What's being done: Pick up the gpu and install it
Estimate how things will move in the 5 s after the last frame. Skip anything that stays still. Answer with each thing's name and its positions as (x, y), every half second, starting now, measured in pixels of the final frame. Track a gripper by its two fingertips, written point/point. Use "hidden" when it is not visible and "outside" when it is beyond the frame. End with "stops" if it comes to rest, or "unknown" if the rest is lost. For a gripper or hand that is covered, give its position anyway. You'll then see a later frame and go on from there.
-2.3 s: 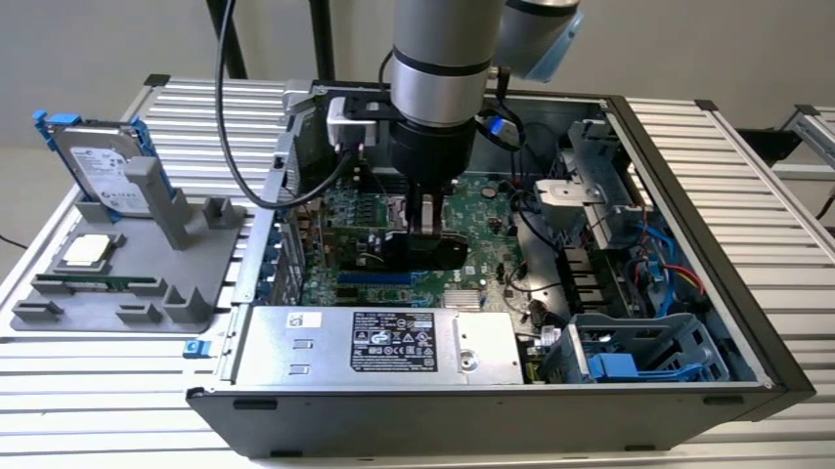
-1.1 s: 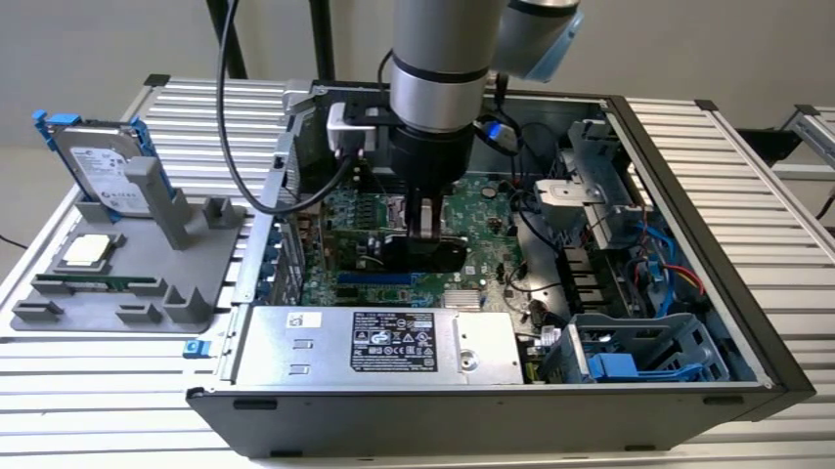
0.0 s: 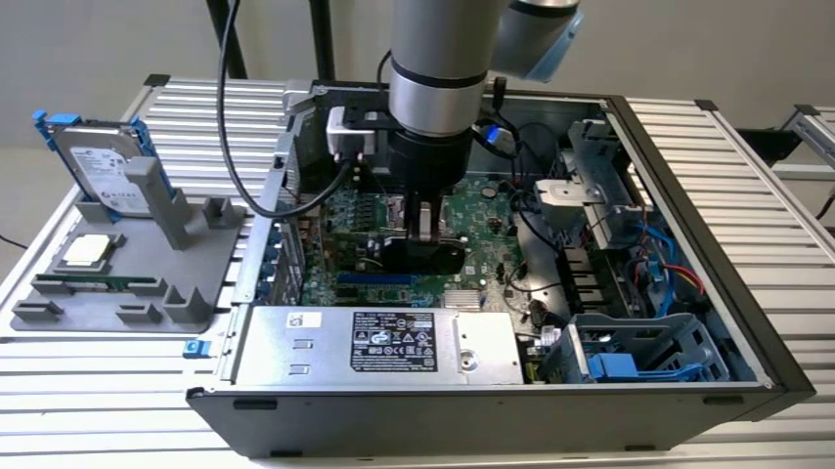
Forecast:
graphics card: (397, 253) (396, 254) (395, 255) (395, 255) (395, 255) (394, 254) (394, 254) (390, 254) (385, 254) (381, 254) (377, 254)
gripper: (413, 256)/(413, 256) (413, 257)/(413, 257) (413, 258)/(413, 258) (413, 259)/(413, 259) (412, 259)/(412, 259) (411, 260)/(411, 260) (412, 258)/(412, 258) (410, 259)/(410, 259) (403, 260)/(403, 260) (399, 259)/(399, 259) (396, 258)/(396, 258)

